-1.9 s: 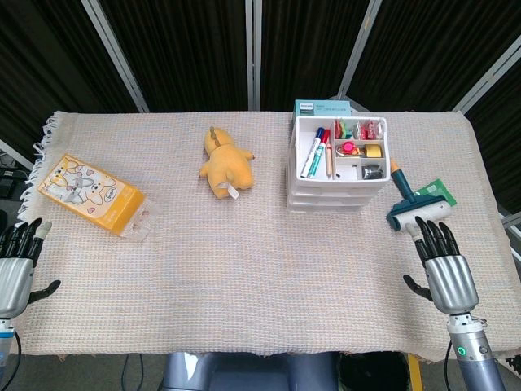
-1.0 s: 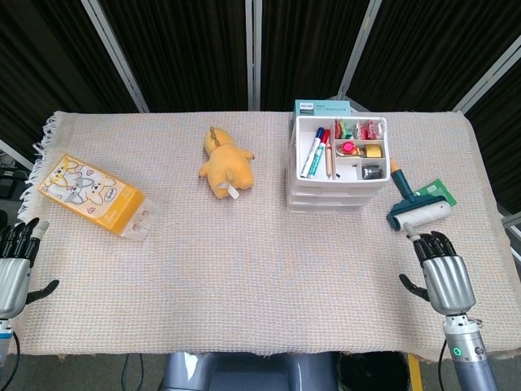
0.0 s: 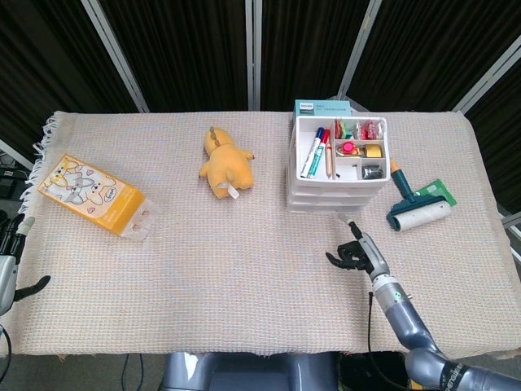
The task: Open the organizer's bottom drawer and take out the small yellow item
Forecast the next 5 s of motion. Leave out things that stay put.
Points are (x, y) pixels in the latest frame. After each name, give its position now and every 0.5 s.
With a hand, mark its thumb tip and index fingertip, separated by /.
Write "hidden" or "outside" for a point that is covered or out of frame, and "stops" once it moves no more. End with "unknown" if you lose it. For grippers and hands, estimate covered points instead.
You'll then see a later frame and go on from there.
right robot hand: (327, 253)/(340, 216) (309, 242)/(317, 217) (307, 236)/(316, 214) (307, 231)/(315, 212) (309, 226)/(314, 212) (314, 223)/(318, 212) (317, 220)/(322, 211) (313, 219)/(316, 210) (311, 224)/(311, 215) (313, 223)/(313, 214) (315, 217)/(316, 210)

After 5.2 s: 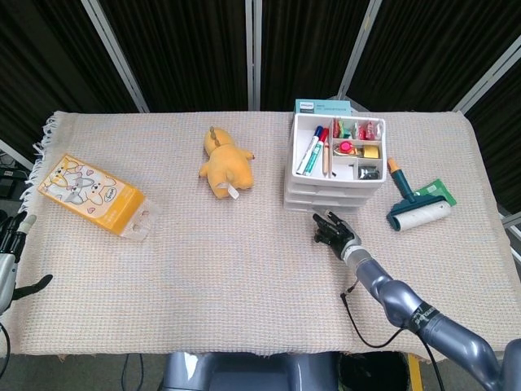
right robot hand: (315, 215)/(315, 209) (311, 220)/(311, 213) (311, 222)/(310, 215) (313, 218)/(312, 211) (313, 216)/(313, 210) (314, 220)/(313, 215) (312, 231)/(312, 222) (313, 243)/(316, 227) (325, 249)/(329, 224) (337, 239)/(343, 211) (335, 238)/(341, 214)

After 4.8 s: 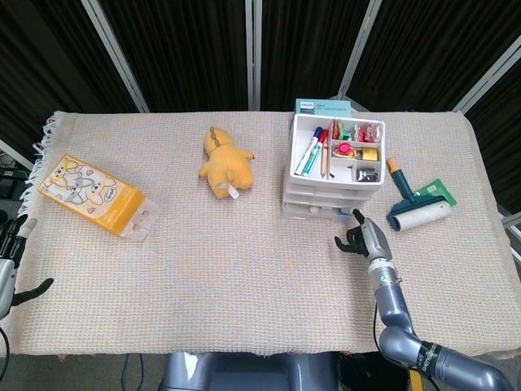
clear bottom drawer: (321, 203) (320, 206) (320, 215) (320, 228) stops
small yellow block: hidden (304, 204) (303, 213) (302, 230) stops
right robot hand: (336, 238)/(342, 211) (334, 239)/(339, 218) (335, 248)/(339, 229) (338, 264)/(340, 244) (337, 270)/(344, 239) (337, 273)/(345, 236) (327, 259)/(333, 221) (320, 242)/(320, 213) (311, 244)/(309, 222) (307, 238)/(304, 221) (309, 241)/(302, 218)

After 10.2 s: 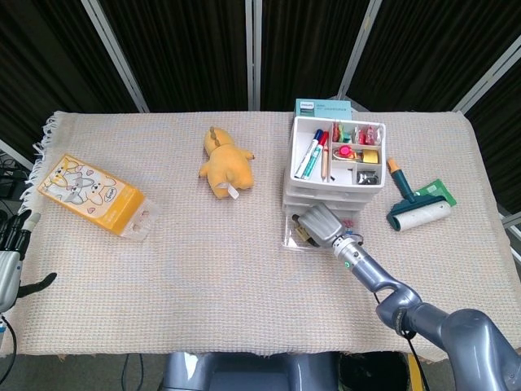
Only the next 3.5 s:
small yellow block: (303, 234) (305, 234) (311, 232) (332, 225) (382, 231) (407, 247) (412, 252) (411, 251)
right robot hand: (309, 240)/(297, 226) (311, 241)/(299, 226) (317, 239)/(306, 223) (337, 234)/(328, 215) (384, 241)/(379, 219) (409, 259)/(405, 237) (421, 263)/(418, 229) (429, 263)/(438, 214)

